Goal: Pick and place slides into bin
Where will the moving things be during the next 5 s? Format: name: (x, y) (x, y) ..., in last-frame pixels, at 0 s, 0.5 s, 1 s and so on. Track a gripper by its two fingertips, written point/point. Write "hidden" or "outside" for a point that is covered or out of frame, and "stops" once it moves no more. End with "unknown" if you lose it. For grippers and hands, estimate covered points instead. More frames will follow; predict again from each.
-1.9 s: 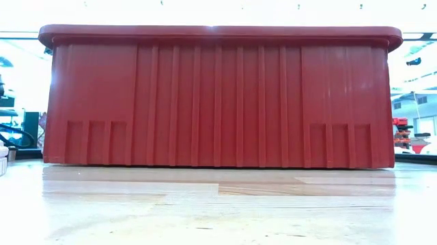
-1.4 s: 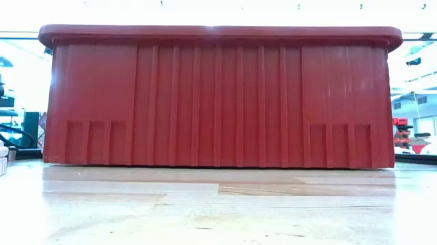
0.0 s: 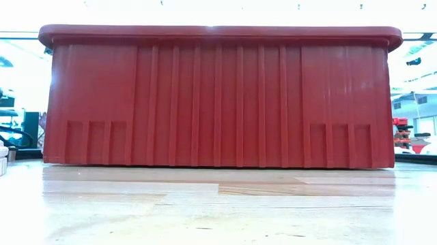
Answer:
left gripper: outside outside outside outside (110, 6)/(113, 7) (133, 27)/(137, 27) (135, 25)/(139, 26) (131, 22)/(135, 24) (127, 28)/(131, 28) stops
right gripper: outside (207, 41)/(212, 41) (242, 81)/(251, 81) (236, 106)/(247, 106) (270, 108)/(283, 108) (283, 92)/(294, 92) (268, 92)/(277, 92) (269, 99)/(277, 99) (279, 88)/(286, 88) (261, 86)/(267, 86) (244, 85)/(250, 85)

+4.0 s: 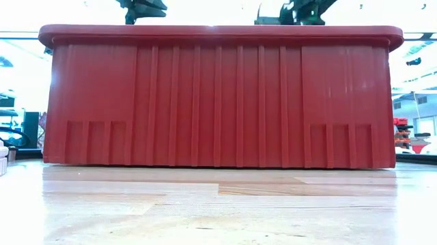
left gripper: (127, 28)/(131, 29) (127, 28)/(131, 29) (127, 28)/(131, 29) (127, 28)/(131, 28) (127, 28)/(131, 28) (127, 28)/(131, 29) (127, 28)/(131, 29) (134, 35)/(138, 36) (148, 51)/(152, 51) (156, 71)/(163, 71) (164, 89)/(175, 89)
right gripper: (280, 87)/(287, 87) (259, 86)/(265, 86) (244, 85)/(250, 85) (244, 83)/(250, 83) (241, 85)/(247, 85) (240, 87)/(246, 87) (243, 83)/(248, 83) (242, 84)/(248, 84) (238, 88)/(244, 88) (241, 83)/(247, 83) (243, 83)/(248, 83)

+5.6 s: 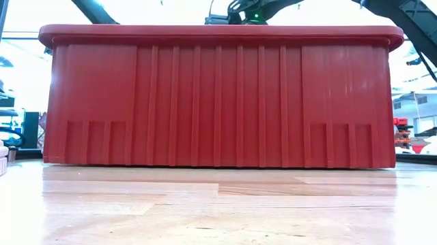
left gripper: (167, 108)/(180, 108) (167, 114)/(180, 114) (167, 121)/(180, 121) (168, 126)/(180, 126) (171, 129)/(182, 129) (171, 129)/(182, 129) (168, 131)/(179, 131) (167, 130)/(176, 130) (165, 128)/(174, 128) (165, 127)/(173, 127) (164, 126)/(171, 126)
right gripper: (243, 83)/(249, 83) (245, 85)/(250, 85) (247, 87)/(252, 87) (247, 92)/(253, 92) (242, 112)/(247, 112) (246, 117)/(251, 117) (246, 125)/(251, 125) (248, 124)/(253, 124) (250, 123)/(255, 123) (257, 109)/(263, 109) (253, 114)/(258, 114)

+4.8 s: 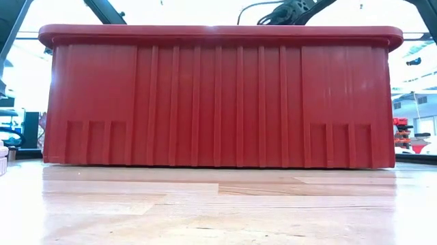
left gripper: (165, 126)/(172, 126) (162, 126)/(168, 126) (162, 124)/(167, 124) (163, 125)/(167, 125) (162, 130)/(166, 130) (162, 129)/(166, 129) (164, 124)/(168, 124) (164, 99)/(168, 99) (160, 81)/(164, 81) (156, 71)/(160, 71) (158, 56)/(162, 56)
right gripper: (263, 99)/(268, 99) (253, 125)/(258, 125) (249, 133)/(255, 133) (246, 132)/(252, 132) (245, 130)/(250, 130) (245, 127)/(250, 127) (246, 124)/(251, 124) (247, 118)/(253, 118) (248, 114)/(253, 114) (255, 106)/(261, 106) (280, 68)/(285, 68)

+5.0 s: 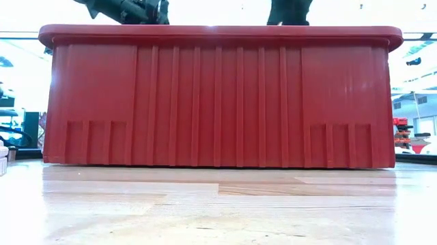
left gripper: (158, 56)/(162, 56) (150, 33)/(154, 34) (148, 12)/(152, 13) (145, 10)/(150, 11) (144, 11)/(149, 12) (143, 13)/(148, 14) (141, 16)/(145, 17) (139, 17)/(143, 19) (135, 22)/(140, 23) (130, 26)/(134, 26) (117, 24)/(121, 26)

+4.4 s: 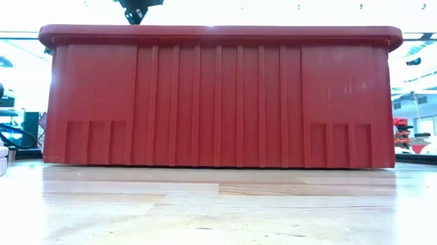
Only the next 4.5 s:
left gripper: (132, 26)/(137, 27) (120, 25)/(123, 26) (107, 23)/(110, 25) (98, 23)/(102, 25) (98, 24)/(102, 25) (99, 23)/(102, 24) (98, 24)/(102, 25) (96, 27)/(100, 28) (98, 24)/(102, 26) (102, 13)/(106, 13)
right gripper: outside outside outside (266, 54)/(283, 54) (296, 75)/(317, 75) (307, 84)/(325, 84) (300, 83)/(314, 83) (298, 84)/(312, 84) stops

